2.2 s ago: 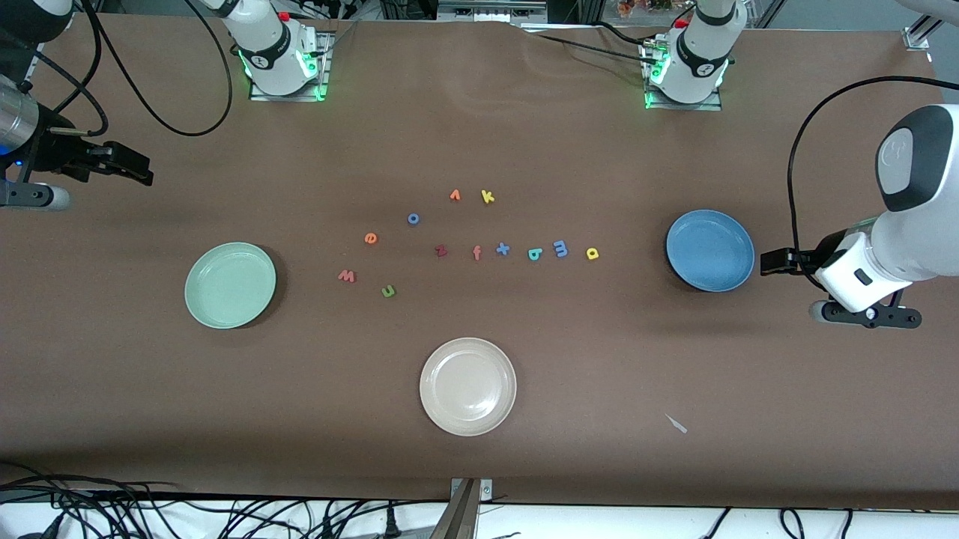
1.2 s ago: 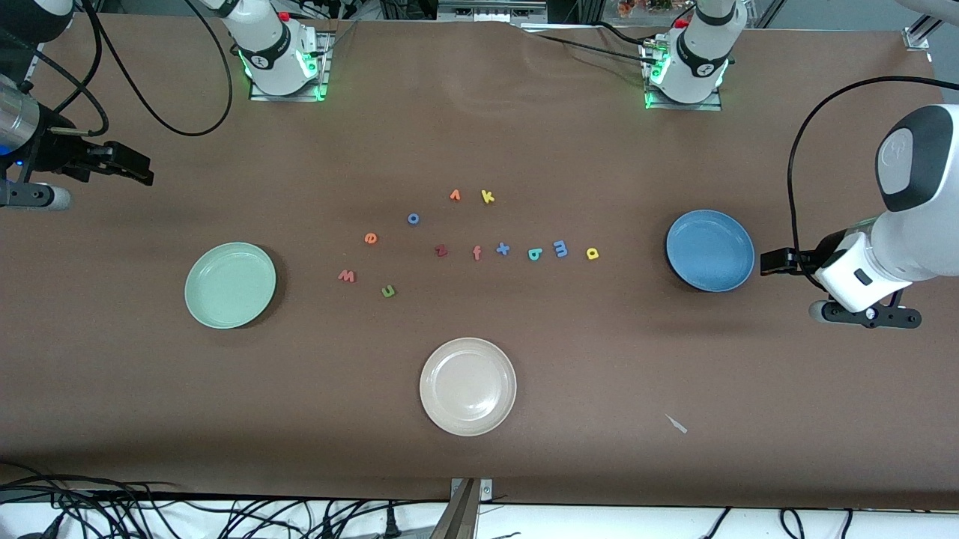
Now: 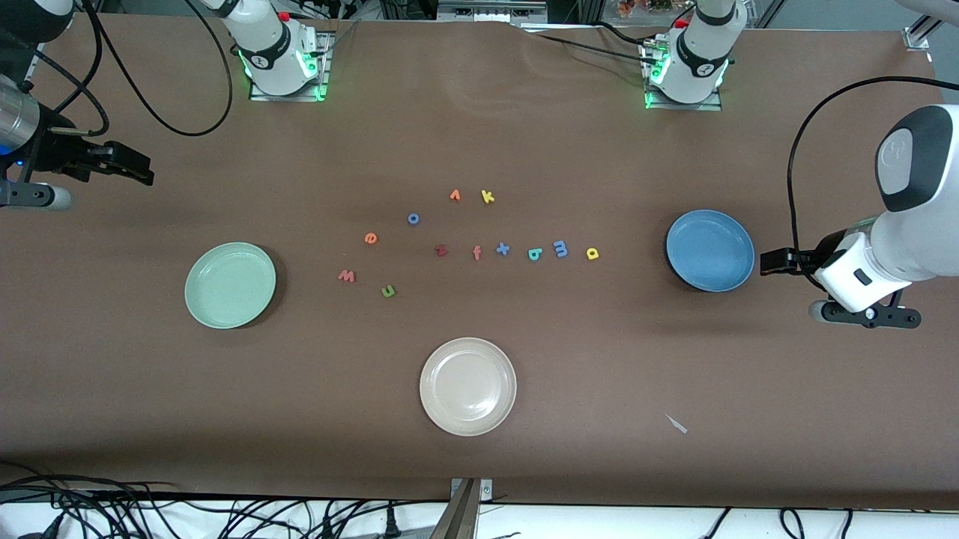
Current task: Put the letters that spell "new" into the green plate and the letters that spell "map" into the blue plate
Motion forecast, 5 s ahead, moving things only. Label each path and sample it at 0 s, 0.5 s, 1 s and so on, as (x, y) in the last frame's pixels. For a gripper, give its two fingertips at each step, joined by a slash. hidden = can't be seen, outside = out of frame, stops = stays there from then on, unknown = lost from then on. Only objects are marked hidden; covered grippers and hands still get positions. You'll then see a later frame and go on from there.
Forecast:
robot's left gripper: (764, 269)/(817, 274) (764, 269)/(817, 274) (763, 269)/(816, 274) (762, 269)/(815, 274) (746, 270)/(799, 272) (659, 277)/(706, 268) (609, 274)/(647, 257) (582, 265)/(616, 251) (578, 257)/(606, 246) (576, 258)/(600, 248) (577, 257)/(596, 249)
robot's right gripper: (91, 176)/(149, 180) (91, 176)/(149, 179) (92, 176)/(149, 179) (92, 176)/(149, 179) (92, 176)/(149, 179) (93, 176)/(150, 179) (125, 186)/(181, 185) (207, 220)/(258, 219) (286, 227)/(329, 235) (341, 226)/(378, 239) (344, 228)/(378, 242)

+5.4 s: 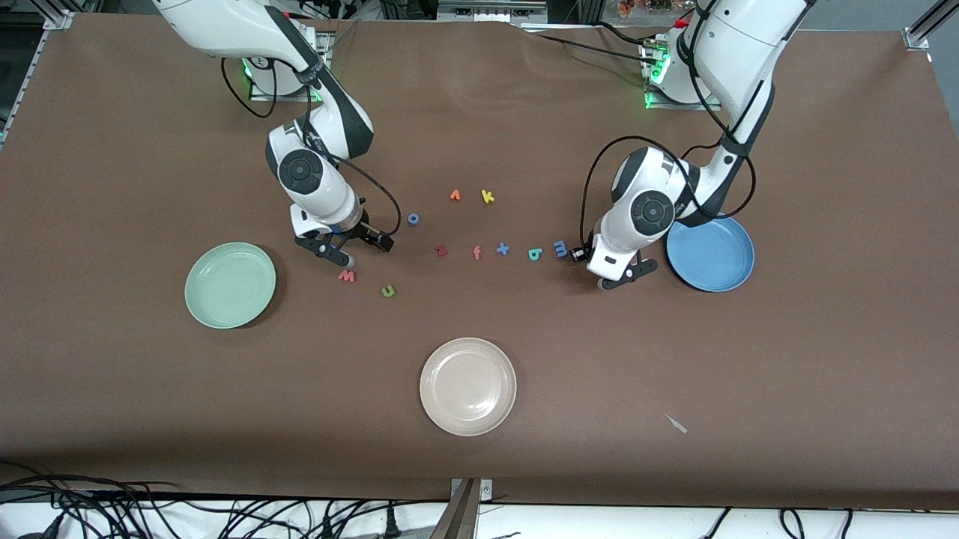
robot's left gripper: (578, 257)/(596, 250) (578, 257)/(596, 250) (578, 257)/(596, 250) (580, 257)/(596, 251) (584, 256)/(594, 253) (599, 255)/(609, 251) (669, 254)/(681, 252) (696, 252)/(707, 251) (686, 255)/(711, 253) (622, 250)/(660, 239) (562, 250)/(596, 237)
robot's right gripper: (351, 232)/(383, 248) (357, 233)/(386, 247) (363, 235)/(382, 245) (365, 237)/(380, 244) (365, 239)/(377, 245) (365, 242)/(375, 246) (335, 248)/(346, 252) (265, 258)/(277, 260) (222, 265)/(236, 266) (223, 269)/(261, 269) (262, 269)/(302, 262)

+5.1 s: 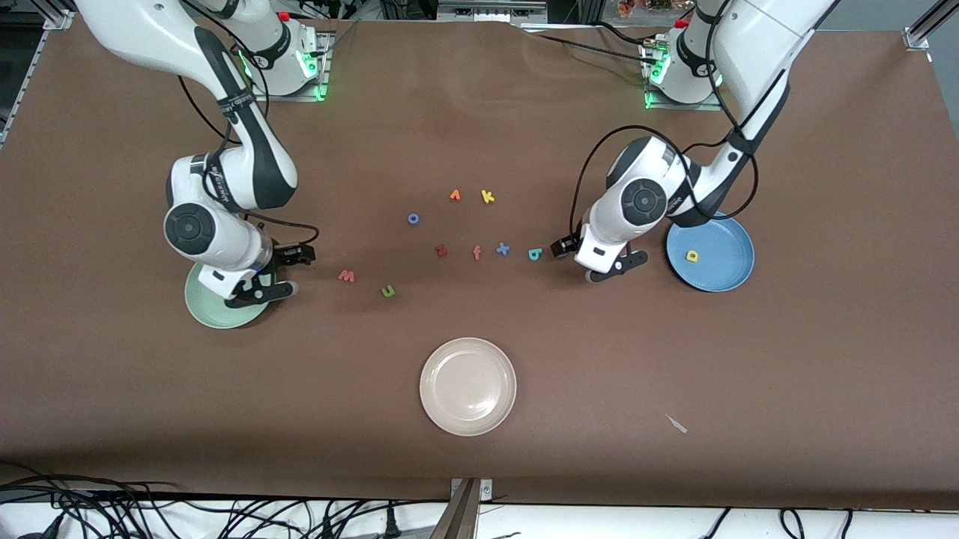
robot's left gripper: (559, 250)/(592, 237) (552, 253)/(580, 240) (549, 250)/(573, 240) (553, 248)/(563, 244) (558, 252)/(568, 248) (623, 256)/(634, 252) (704, 252)/(715, 251) (717, 249)/(729, 249) (705, 253)/(735, 253) (646, 247)/(686, 240) (559, 239)/(596, 226)
robot's right gripper: (265, 269)/(305, 261) (286, 279)/(320, 257) (313, 287)/(343, 259) (327, 288)/(354, 260) (330, 289)/(351, 261) (334, 289)/(351, 268) (337, 288)/(349, 273) (339, 286)/(346, 277) (330, 282)/(337, 273) (278, 277)/(288, 270) (228, 278)/(241, 270)

